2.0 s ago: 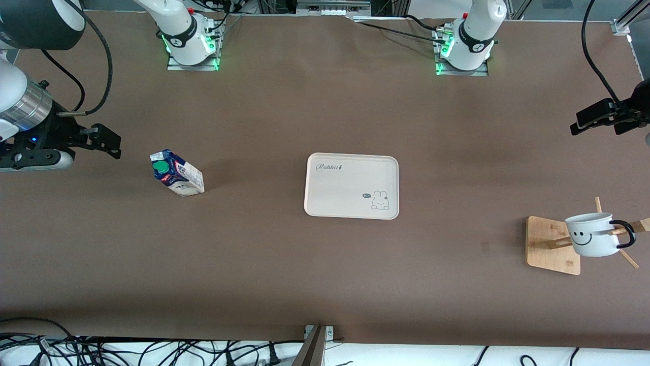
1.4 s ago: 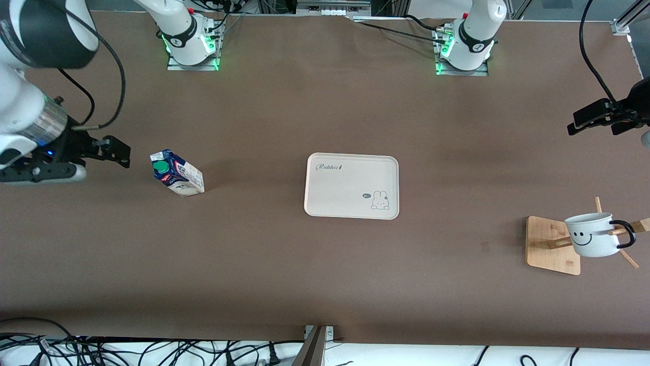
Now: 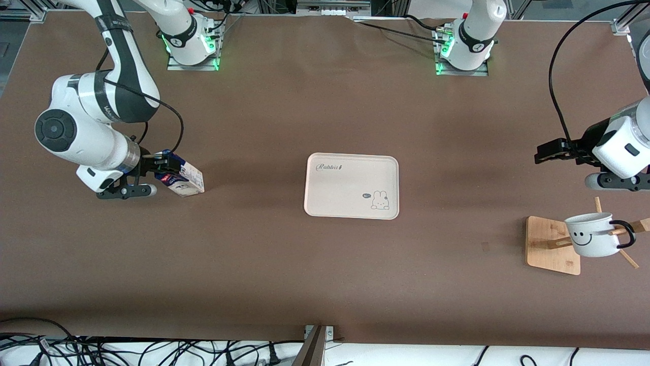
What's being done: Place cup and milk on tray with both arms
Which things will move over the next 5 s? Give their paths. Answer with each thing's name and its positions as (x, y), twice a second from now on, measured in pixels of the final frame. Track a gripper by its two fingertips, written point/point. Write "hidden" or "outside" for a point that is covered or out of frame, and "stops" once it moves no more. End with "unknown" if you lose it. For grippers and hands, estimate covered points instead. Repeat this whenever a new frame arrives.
blue and white milk carton: (178, 173) (178, 173) (177, 174) (187, 175) (229, 171) (289, 169) (318, 172) stops
robot's left gripper: (536, 160)/(574, 161) (552, 191)/(589, 190) (558, 193)/(596, 193) (556, 198)/(592, 197) (565, 188)/(599, 187) (584, 193)/(616, 190) (576, 198)/(604, 193) (574, 198)/(598, 192) (575, 200)/(597, 192) (571, 206)/(591, 197) (564, 213)/(584, 203)
robot's right gripper: (145, 173)/(176, 171) (149, 167)/(179, 165) (152, 167)/(177, 166) (156, 171)/(169, 170) (219, 155)/(232, 155) (297, 147)/(308, 148) (309, 157)/(319, 158) (313, 161)/(324, 161) (303, 164)/(330, 165) (254, 166)/(289, 170) (128, 161)/(166, 160)

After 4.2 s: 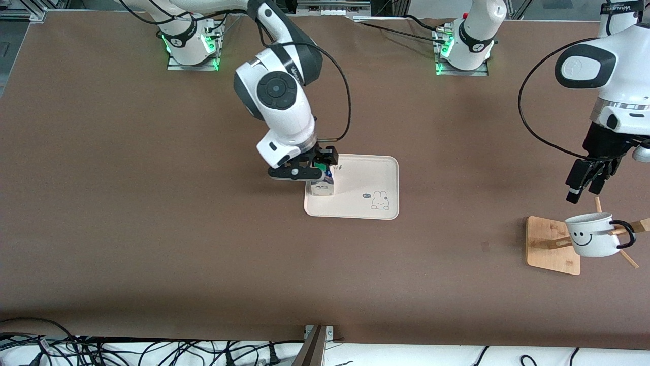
robot's left gripper: (572, 202)/(592, 194) (570, 209)/(590, 200) (559, 215)/(580, 206) (564, 225)/(586, 215) (564, 230)/(586, 220) (569, 237)/(592, 227) (570, 239)/(593, 229) (585, 243)/(609, 232) (579, 242)/(602, 231) (578, 242)/(596, 232) (583, 240)/(585, 239)
robot's right gripper: (295, 164)/(326, 166) (198, 169)/(234, 172) (102, 143)/(140, 142) (79, 120)/(119, 119) (79, 126)/(119, 126) (82, 129)/(121, 128) (75, 130)/(114, 130) stops

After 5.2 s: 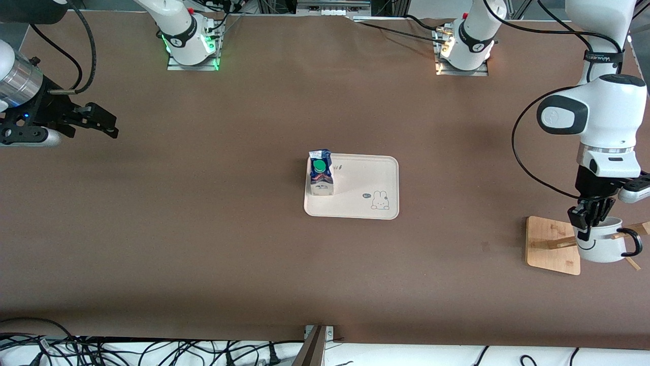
white smiley mug: (603, 240) (595, 238) (580, 235) (565, 230) (543, 217) (532, 206) (520, 185) (503, 167) (472, 162) (445, 165) (418, 173)
robot's left gripper: (583, 240)/(585, 239) (574, 239)/(576, 238) (565, 234)/(566, 233) (546, 227)/(548, 226) (525, 210)/(527, 210) (516, 197)/(519, 197) (507, 181)/(509, 182) (491, 146)/(495, 146) (460, 146)/(462, 147) (413, 159)/(416, 160) (393, 172)/(395, 173)

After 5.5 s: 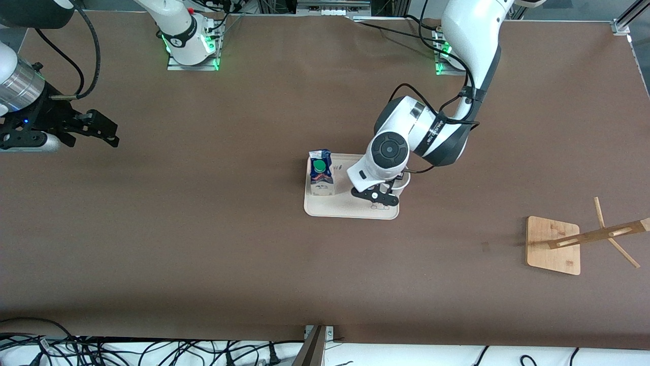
white smiley mug: (393, 181) (386, 179) (379, 179) stops
robot's left gripper: (376, 173)/(379, 174) (371, 171)/(373, 171) (362, 170)/(364, 171) (359, 174)/(362, 175) (351, 172)/(370, 176) (363, 163)/(393, 168) (442, 171)/(478, 175) (519, 169)/(557, 170) (543, 156)/(584, 156) (554, 146)/(596, 145) (559, 145)/(600, 144)

